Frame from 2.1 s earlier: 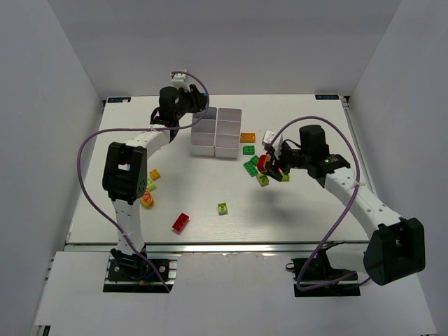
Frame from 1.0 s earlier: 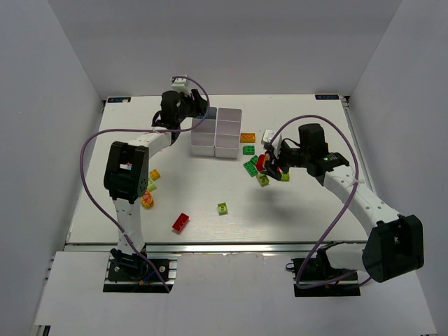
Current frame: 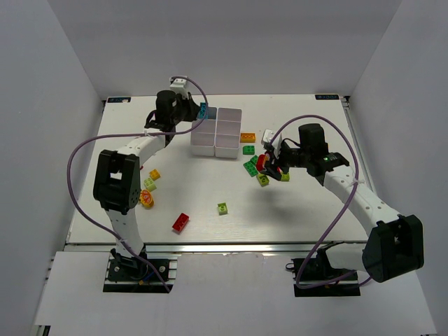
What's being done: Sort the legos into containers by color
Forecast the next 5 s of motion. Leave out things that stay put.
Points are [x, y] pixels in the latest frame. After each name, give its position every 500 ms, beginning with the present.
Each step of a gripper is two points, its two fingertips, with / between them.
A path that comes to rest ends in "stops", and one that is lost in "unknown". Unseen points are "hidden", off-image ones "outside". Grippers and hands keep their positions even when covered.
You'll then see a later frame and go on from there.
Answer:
rounded red brick: [262, 162] [262, 162] [262, 162] [263, 162] [263, 162] [255, 159] [240, 165] [229, 171] [226, 171] [222, 164] [216, 149]
robot's left gripper: [200, 108]/[200, 108] [205, 114]/[205, 114] [206, 114]/[206, 114] [205, 116]/[205, 116] [206, 112]/[208, 112] [187, 125]/[202, 123] [187, 146]/[201, 143] [194, 158]/[205, 156] [209, 165]/[219, 163] [220, 170]/[228, 168] [226, 166]/[230, 165]
robot's right gripper: [260, 170]/[265, 154] [260, 170]/[265, 154] [260, 170]/[265, 153] [260, 170]/[265, 153] [260, 170]/[266, 153] [255, 167]/[258, 149] [238, 175]/[237, 156] [230, 181]/[229, 162] [225, 178]/[225, 159] [224, 179]/[224, 160] [223, 177]/[224, 154]

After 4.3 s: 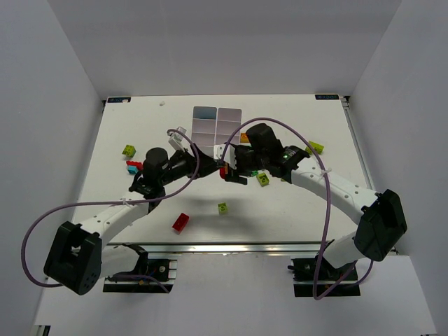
rounded red brick: [225, 171] [219, 156] [212, 141] [206, 127] [205, 127] [202, 125] [200, 122] [202, 126] [202, 131] stops
robot's left gripper: [215, 165]/[224, 164] [224, 169]/[229, 168] [220, 159]/[225, 158] [203, 129]/[208, 123] [205, 133]/[207, 124] [202, 131]/[203, 123] [201, 125]/[202, 117] [201, 130]/[203, 117] [203, 123]/[205, 110] [177, 140]/[190, 129] [166, 172]/[184, 171]
robot's right gripper: [225, 179]/[224, 160] [223, 177]/[223, 158] [225, 171]/[229, 148] [255, 143]/[255, 143] [262, 142]/[262, 142] [264, 144]/[264, 144] [265, 146]/[266, 146] [265, 146]/[266, 146] [259, 159]/[270, 146] [262, 166]/[275, 156] [259, 161]/[270, 152]

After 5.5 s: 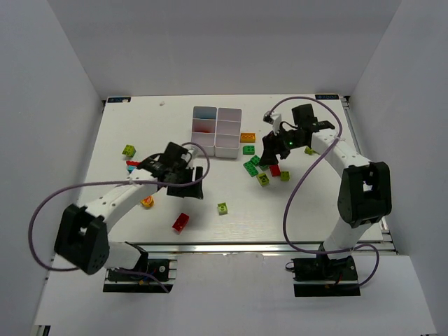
rectangular red brick: [181, 223] [181, 223] [181, 223] [184, 218] [201, 180] [193, 121] [199, 119] [202, 121] [202, 124] [204, 129] [204, 130]
robot's left gripper: [185, 195]/[202, 197] [178, 208]/[197, 212] [177, 212]/[194, 217] [180, 215]/[188, 218] [198, 161]/[206, 158] [185, 120]/[188, 112] [190, 116]/[191, 108] [195, 123]/[196, 116] [195, 126]/[197, 116] [195, 123]/[198, 113] [155, 135]/[166, 120]
robot's right gripper: [259, 164]/[267, 155] [259, 164]/[267, 155] [260, 162]/[268, 155] [261, 163]/[269, 155] [264, 157]/[266, 155] [264, 147]/[264, 147] [264, 147]/[264, 147] [264, 147]/[264, 147] [264, 147]/[264, 147] [264, 149]/[267, 145] [270, 161]/[283, 153]

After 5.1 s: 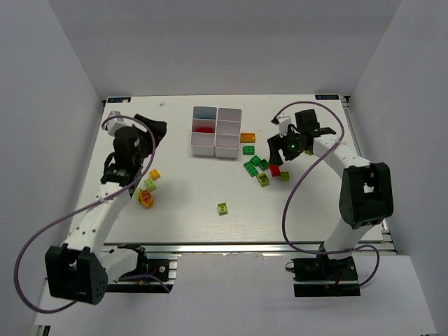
rectangular red brick: [274, 168] [275, 168] [275, 166] [262, 153] [239, 159] [228, 160] [226, 160] [224, 161] [207, 144] [201, 126] [202, 121]
robot's left gripper: [154, 137]/[165, 123] [152, 158]/[163, 144] [165, 155]/[175, 142] [192, 153]/[199, 143] [214, 152]/[222, 145] [220, 157]/[228, 152] [224, 158]/[229, 154] [225, 156]/[229, 155] [197, 139]/[201, 137] [197, 119]/[201, 117] [199, 117]/[203, 115]
robot's right gripper: [270, 163]/[283, 155] [270, 171]/[282, 166] [272, 169]/[279, 166] [261, 155]/[265, 148] [237, 165]/[238, 157] [228, 165]/[229, 157] [227, 166]/[228, 158] [227, 167]/[230, 153] [235, 158]/[242, 137] [250, 142]/[250, 141] [252, 143]/[253, 141]

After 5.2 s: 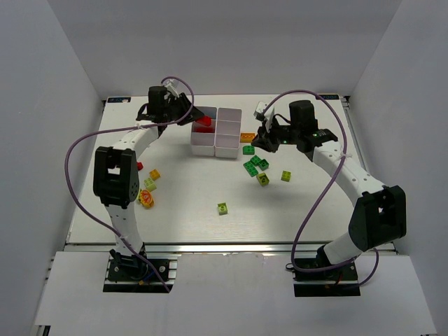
rectangular red brick: [203, 120] [206, 124] [209, 127] stops
stepped red piece: [134, 165] [134, 165] [134, 165] [134, 165] [134, 165] [134, 165] [135, 165] [136, 165] [150, 159] [182, 141] [193, 133]
small cyan brick: hidden hidden hidden hidden [132, 169] [132, 169] [133, 169] [133, 169] [146, 163] [179, 146] [189, 139]
robot's left gripper: [199, 117]/[203, 115] [200, 122]/[204, 119] [198, 121]/[206, 116] [169, 116]/[169, 116] [122, 168]/[133, 156] [126, 173]/[137, 160] [129, 171]/[137, 159] [131, 170]/[136, 161] [140, 165]/[146, 156] [180, 145]/[184, 137] [192, 137]/[195, 129]
robot's right gripper: [251, 143]/[253, 141] [251, 143]/[253, 140] [252, 143]/[253, 140] [251, 144]/[252, 141] [247, 151]/[250, 143] [246, 152]/[250, 142] [246, 152]/[250, 142] [246, 153]/[249, 142] [238, 167]/[240, 150] [215, 161]/[217, 153] [197, 145]/[209, 141]

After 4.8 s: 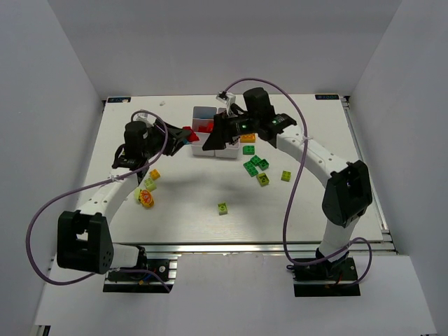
stepped red piece: [190, 134] [196, 132] [196, 132] [195, 132] [196, 131] [206, 129] [214, 123] [214, 121] [210, 123] [209, 124] [216, 119]
small cyan brick: [186, 139] [192, 139] [193, 139] [193, 140] [194, 139] [203, 135] [210, 129] [210, 126] [205, 129] [205, 130] [195, 129]
robot's left gripper: [187, 140]/[191, 132] [194, 138]/[197, 131] [194, 139]/[197, 131] [194, 140]/[197, 132] [193, 141]/[197, 132] [191, 135]/[196, 124] [198, 131]/[200, 126] [202, 130]/[202, 126] [203, 129]/[203, 127] [203, 129]/[202, 127] [194, 131]/[193, 130]
robot's right gripper: [202, 147]/[211, 142] [195, 142]/[208, 138] [195, 140]/[207, 136] [195, 139]/[205, 136] [194, 139]/[200, 137] [208, 133]/[212, 132] [220, 125]/[221, 126] [216, 124]/[217, 124] [209, 128]/[210, 127] [210, 127]/[211, 127] [216, 125]/[217, 125]

